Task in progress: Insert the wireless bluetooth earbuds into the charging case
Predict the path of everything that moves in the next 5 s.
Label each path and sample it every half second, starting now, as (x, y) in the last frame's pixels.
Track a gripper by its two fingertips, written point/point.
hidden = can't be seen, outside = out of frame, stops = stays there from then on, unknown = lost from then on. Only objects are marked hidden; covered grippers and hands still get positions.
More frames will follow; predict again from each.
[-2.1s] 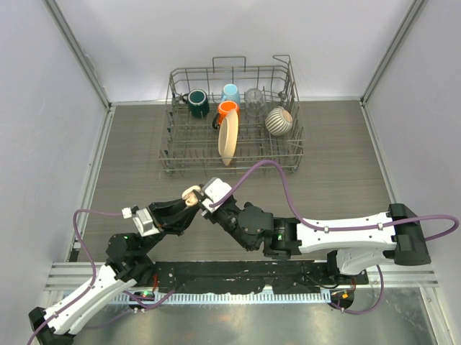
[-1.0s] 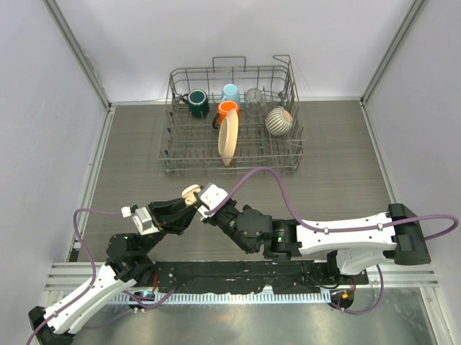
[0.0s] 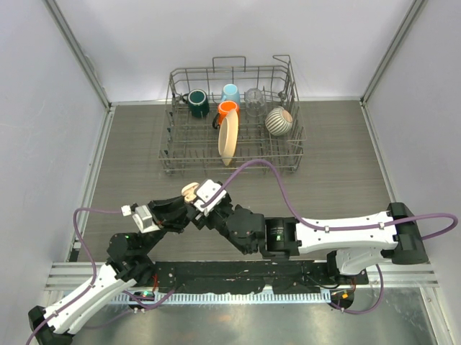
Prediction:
robot's right gripper: (186, 203)/(201, 187) (202, 183)/(226, 168) (204, 180)/(225, 170) (197, 191)/(212, 182) (197, 193)/(209, 185) (196, 193)/(208, 186) (192, 194)/(211, 183) (189, 199)/(204, 193) (189, 199)/(200, 196) stops

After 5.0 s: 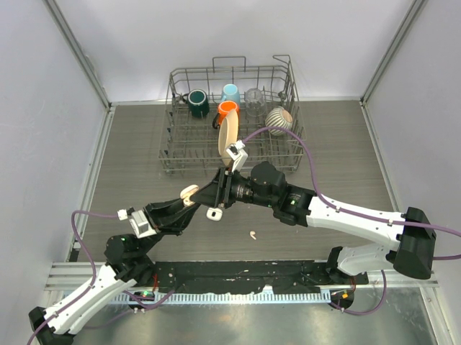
robot's right gripper: (191, 198)/(197, 196) (192, 199)/(199, 196) (197, 196)/(210, 190) (230, 187)/(251, 184) (244, 219)/(259, 217) (249, 229)/(258, 227) (249, 232)/(256, 231) (250, 232)/(255, 231) (250, 226)/(254, 226) (244, 225)/(256, 225) (248, 225)/(255, 225)

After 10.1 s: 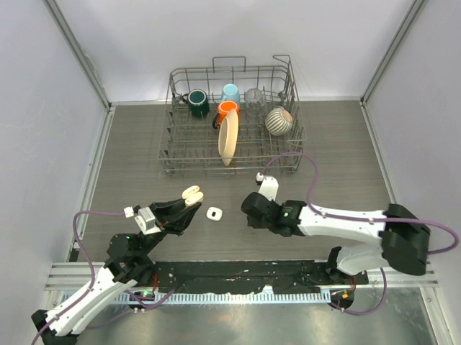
beige charging case: (192, 196) (191, 194) (189, 193) (189, 193) (189, 193) (189, 194) (190, 195) (191, 195) (198, 201) (201, 204) (202, 205)
beige earbud: (191, 201) (188, 200) (187, 199) (186, 200) hidden hidden hidden hidden (196, 205) (198, 208) (199, 208)
beige earbud: hidden (223, 201) (197, 194) hidden hidden hidden hidden (197, 196) (203, 202) (206, 205) (206, 206)
robot's left gripper: (196, 196)/(200, 201) (194, 194)/(198, 200) (193, 194)/(197, 199) (193, 194)/(197, 199) (194, 195)/(198, 200) (194, 195)/(198, 200) (194, 195)/(198, 200) (194, 195)/(198, 200) (202, 201)/(205, 207) stops
robot's right gripper: (249, 217)/(254, 217) (222, 193)/(226, 191) (196, 188)/(200, 186) (185, 192)/(189, 189) (184, 193)/(188, 190) (185, 194)/(189, 191) (187, 198)/(192, 194) (185, 195)/(200, 183) (193, 169)/(211, 161) (194, 185)/(211, 177) (200, 194)/(215, 186)

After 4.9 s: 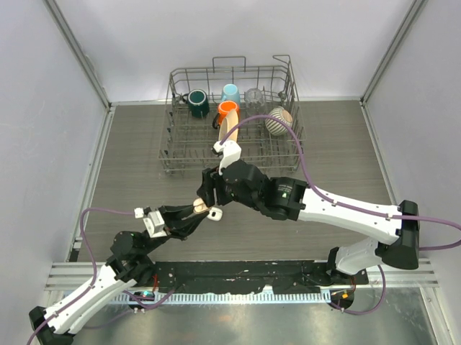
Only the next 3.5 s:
beige charging case: (202, 206) (211, 204) (235, 205) (249, 211) (253, 217) stops
robot's left gripper: (204, 203)/(208, 209) (209, 201)/(213, 206) (241, 210)/(244, 212) (255, 211)/(259, 213) (253, 219)/(257, 220) (244, 214)/(256, 220) (225, 192)/(243, 201) (178, 179)/(200, 179)
robot's right gripper: (199, 193)/(214, 185) (228, 183)/(246, 178) (273, 166)/(291, 168) (274, 167)/(293, 170) (274, 168)/(293, 170) (276, 166)/(296, 169) (304, 158)/(328, 166) (321, 160)/(341, 172)

